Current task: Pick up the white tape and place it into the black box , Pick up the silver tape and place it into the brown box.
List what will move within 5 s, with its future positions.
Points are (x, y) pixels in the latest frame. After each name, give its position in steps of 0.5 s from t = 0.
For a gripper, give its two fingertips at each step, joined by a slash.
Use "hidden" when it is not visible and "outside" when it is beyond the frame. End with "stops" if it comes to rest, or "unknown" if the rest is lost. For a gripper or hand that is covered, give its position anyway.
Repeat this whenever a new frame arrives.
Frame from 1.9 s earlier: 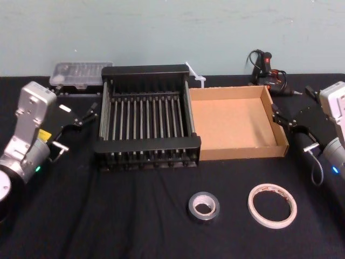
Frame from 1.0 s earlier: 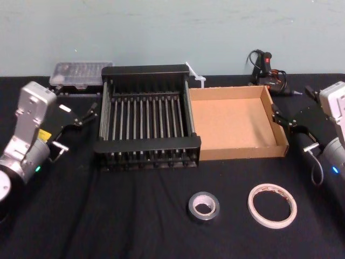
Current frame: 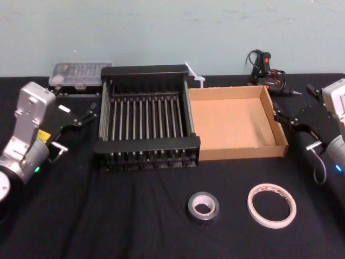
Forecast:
robot's right gripper: (278, 104)/(309, 88) (283, 110)/(314, 93) (292, 133)/(321, 115) (285, 166)/(311, 146) (279, 184)/(302, 163) (273, 192)/(295, 173) (269, 197)/(291, 178) stops

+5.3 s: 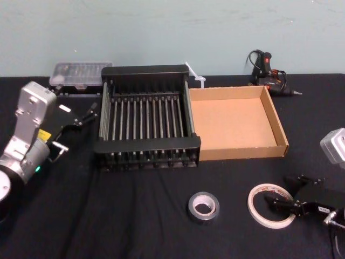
white tape roll: (272, 206) (272, 206) (272, 202) (273, 198) (275, 175) (268, 146) (251, 127) (227, 115) (200, 107) (176, 104) (170, 104)
robot's right gripper: (270, 196)/(288, 181) (275, 192)/(284, 185) (280, 190)/(282, 188) (281, 186)/(284, 184) (287, 159)/(290, 157) (283, 132)/(286, 130) (264, 113)/(267, 111) (239, 100)/(242, 97) (210, 91)/(213, 89) (187, 88)/(189, 86) (182, 89)/(185, 86)

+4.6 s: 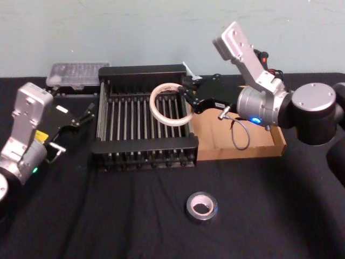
white tape roll: (172, 104) (170, 104) (167, 117) (164, 131) (163, 136) stops
robot's right gripper: (185, 89)/(187, 86) (182, 89)/(185, 86) (178, 91)/(187, 83) (173, 96)/(191, 79) (175, 98)/(196, 76) (194, 106)/(215, 83) (221, 139)/(240, 113) (220, 177)/(236, 150) (209, 196)/(224, 168) (205, 200)/(219, 173) (201, 200)/(216, 174)

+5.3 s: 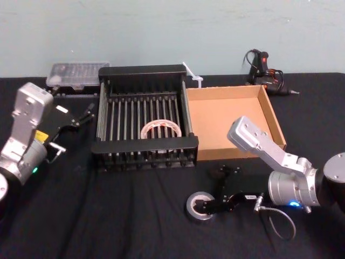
silver tape roll: (203, 208) (203, 208) (202, 207) (203, 204) (209, 192) (221, 168) (233, 144) (240, 129) (241, 127) stops
robot's right gripper: (200, 201)/(215, 176) (200, 202)/(215, 176) (201, 201)/(214, 178) (205, 194)/(211, 183) (208, 191)/(210, 186) (215, 173)/(218, 169) (234, 136)/(238, 132) (251, 114)/(256, 111) (255, 111)/(259, 108) (253, 111)/(259, 108) (246, 115)/(264, 104)

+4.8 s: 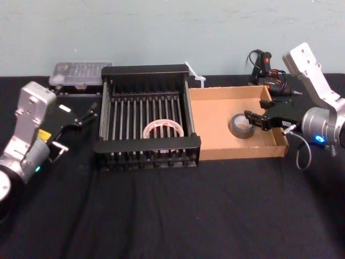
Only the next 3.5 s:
robot's right gripper: (249, 113)/(262, 106) (243, 117)/(267, 103) (246, 112)/(271, 97) (262, 103)/(293, 88) (270, 113)/(301, 101) stops

